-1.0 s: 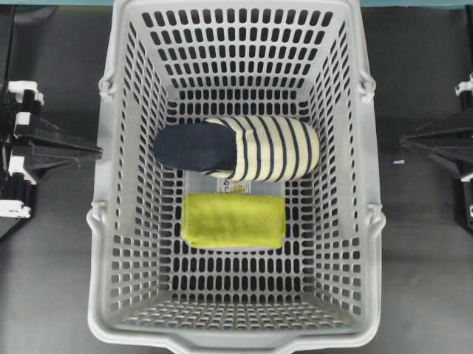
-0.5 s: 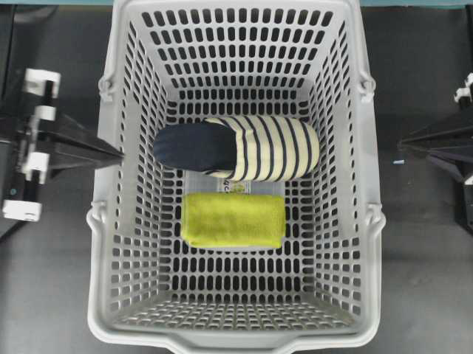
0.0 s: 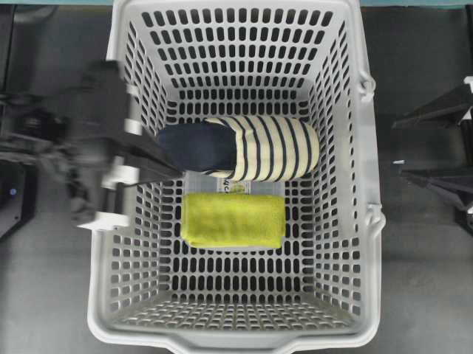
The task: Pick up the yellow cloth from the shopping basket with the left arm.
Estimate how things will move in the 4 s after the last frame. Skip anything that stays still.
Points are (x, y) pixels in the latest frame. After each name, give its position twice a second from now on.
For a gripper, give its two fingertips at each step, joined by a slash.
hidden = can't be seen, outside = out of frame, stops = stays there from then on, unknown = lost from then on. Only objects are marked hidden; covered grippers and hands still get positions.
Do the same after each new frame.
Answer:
yellow cloth: (233, 220) (233, 220) (233, 220) (234, 216) (242, 195) (250, 175) (255, 162) (254, 154) (253, 148)
robot's left gripper: (201, 169)/(201, 176) (252, 176)/(247, 233) (250, 203)/(244, 253) (239, 216)/(236, 241) (246, 215)/(244, 230) (258, 172)/(257, 191) (258, 155)/(257, 175) (259, 151)/(258, 171) (259, 143)/(259, 162)
robot's right gripper: (416, 176)/(409, 112) (417, 176)/(410, 114) (418, 175)/(411, 114) (418, 175)/(411, 113) (417, 177)/(410, 116) (424, 174)/(416, 112) (424, 175)/(416, 114) (424, 174)/(416, 114) (430, 173)/(421, 113)

